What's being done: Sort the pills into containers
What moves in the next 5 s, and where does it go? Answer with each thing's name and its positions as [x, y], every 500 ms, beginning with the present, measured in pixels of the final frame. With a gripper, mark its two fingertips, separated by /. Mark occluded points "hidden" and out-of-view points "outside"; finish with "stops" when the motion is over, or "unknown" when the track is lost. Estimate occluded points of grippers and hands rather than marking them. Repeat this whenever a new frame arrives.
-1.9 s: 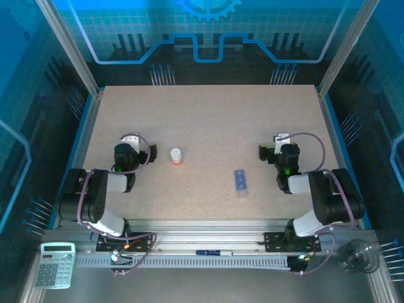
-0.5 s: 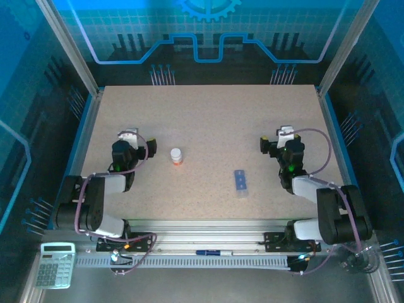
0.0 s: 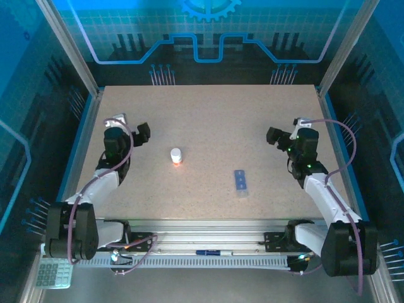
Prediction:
blue translucent pill organizer: [241, 183] [241, 183] [241, 183] hidden hidden hidden hidden [239, 157] [233, 151] stops
robot's left gripper: [122, 130]/[143, 125] [127, 134]/[146, 126] [148, 128]/[168, 123] [156, 133]/[176, 129] [159, 134]/[179, 130] [161, 135]/[180, 132] [163, 134]/[183, 130] [181, 128]/[197, 122] [212, 136]/[225, 130] [220, 141]/[233, 135] [224, 140]/[237, 134]
robot's right gripper: [273, 129]/[294, 135] [246, 167]/[266, 167] [239, 187]/[257, 184] [236, 189]/[252, 185] [235, 188]/[249, 185] [236, 188]/[248, 186] [237, 188]/[245, 186] [237, 164]/[244, 163] [227, 154]/[234, 153] stops

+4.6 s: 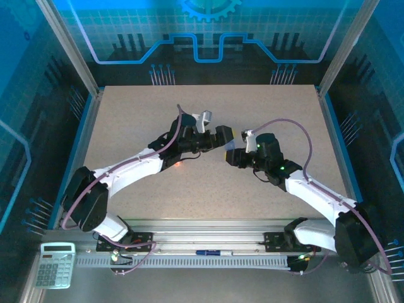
blue translucent pill organizer: [230, 150] [230, 150] [230, 150] [230, 150] [232, 157] [227, 164] [223, 171] [223, 172] [228, 169] stops
robot's left gripper: [221, 142]/[234, 135] [224, 140]/[238, 134] [226, 139]/[239, 134] [233, 141]/[246, 137] [199, 128]/[213, 120] [189, 137]/[204, 129] [187, 137]/[203, 129] [187, 137]/[203, 129] [188, 136]/[204, 129] [190, 138]/[209, 138] [198, 151]/[216, 162]
robot's right gripper: [226, 154]/[232, 153] [225, 154]/[231, 153] [225, 154]/[231, 153] [225, 154]/[231, 153] [228, 162]/[234, 161] [218, 172]/[224, 168] [216, 182]/[227, 175] [225, 184]/[239, 177] [241, 174]/[257, 171] [236, 164]/[252, 163] [232, 166]/[248, 165]

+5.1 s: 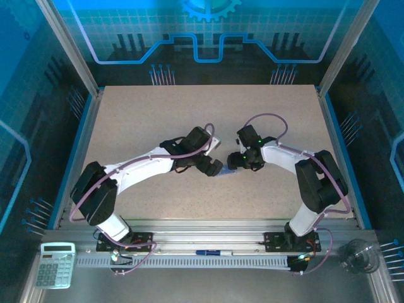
blue translucent pill organizer: [228, 169] [228, 169] [227, 168] [227, 168] [226, 167] [224, 172] [223, 178] [223, 178] [223, 178] [221, 179] [218, 181]
robot's left gripper: [200, 154]/[217, 167] [203, 162]/[218, 177] [203, 162]/[217, 177] [199, 154]/[214, 169] [196, 149]/[212, 162] [198, 148]/[214, 160] [201, 135]/[219, 146] [195, 138]/[215, 147] [190, 137]/[209, 146] [187, 138]/[206, 146] [186, 138]/[206, 145]
robot's right gripper: [232, 166]/[248, 165] [231, 166]/[246, 165] [230, 165]/[246, 165] [230, 165]/[245, 165] [229, 165]/[244, 165] [229, 167]/[244, 166] [227, 175]/[242, 175] [227, 176]/[243, 176] [222, 172]/[238, 171] [220, 173]/[235, 172] [216, 183]/[232, 181]

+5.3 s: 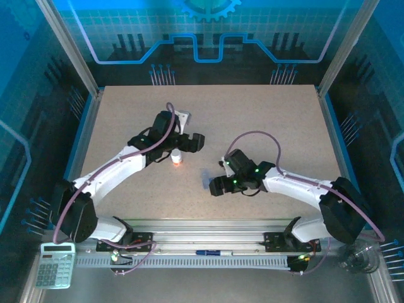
orange pill bottle with white cap: [177, 157] [177, 157] [177, 157] [177, 157] [177, 157] [177, 157] [177, 157] [176, 157] [190, 140] [210, 133] [231, 126]
robot's left gripper: [181, 134]/[201, 139] [165, 131]/[186, 132] [165, 133]/[185, 133] [149, 135]/[168, 129] [136, 143]/[151, 131] [136, 144]/[151, 131] [136, 144]/[151, 131] [138, 145]/[152, 132] [145, 141]/[159, 129] [170, 128]/[186, 125] [197, 120]/[211, 129]
robot's right gripper: [213, 190]/[228, 187] [195, 200]/[210, 194] [190, 195]/[205, 189] [182, 174]/[197, 168] [172, 159]/[188, 151] [169, 159]/[183, 150] [171, 161]/[182, 154] [173, 160]/[180, 155] [188, 141]/[195, 138] [228, 130]/[236, 129] [235, 124]/[242, 125]

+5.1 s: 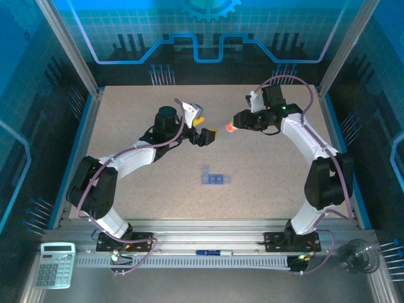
orange pill bottle with white cap: [235, 124] [229, 127] [224, 130] [220, 131] [219, 130] [218, 130] [217, 130] [216, 130] [216, 130] [215, 130] [213, 128]
robot's left gripper: [203, 120]/[216, 132] [215, 126]/[225, 142] [219, 129]/[227, 145] [220, 130]/[226, 143] [221, 132]/[225, 141] [220, 133]/[224, 141] [219, 132]/[224, 139] stops
robot's right gripper: [233, 124]/[240, 125] [228, 122]/[234, 123] [225, 128]/[229, 128] [220, 132]/[224, 133] [219, 133]/[223, 133] [218, 133]/[223, 134] [236, 132]/[244, 136] [228, 118]/[238, 126] [221, 119]/[230, 126] [218, 121]/[223, 124] [217, 122]/[225, 120]

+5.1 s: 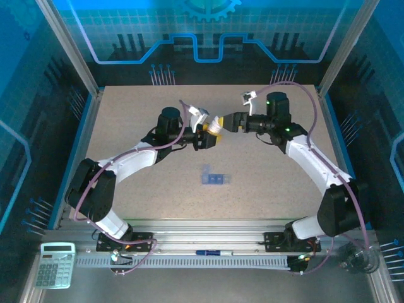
orange pill bottle with white cap: [213, 128] [216, 130] [216, 130] [213, 127] [207, 120] [212, 126] [214, 130] [213, 130] [214, 127] [215, 123] [214, 126]
robot's left gripper: [217, 131]/[220, 137] [216, 133]/[221, 140] [215, 133]/[220, 140] [215, 133]/[220, 140] [208, 121]/[211, 125] [215, 133]/[219, 139] [214, 132]/[218, 139] [214, 131]/[218, 138] [218, 129]/[222, 135] [216, 126]/[220, 132] [215, 127]/[220, 134]
robot's right gripper: [219, 121]/[228, 120] [227, 112]/[236, 119] [218, 119]/[226, 125] [218, 121]/[222, 123] [220, 117]/[227, 117] [222, 111]/[230, 117] [215, 118]/[222, 124] [216, 119]/[220, 122] [217, 119]/[223, 117] [223, 110]/[231, 115] [217, 114]/[224, 122]

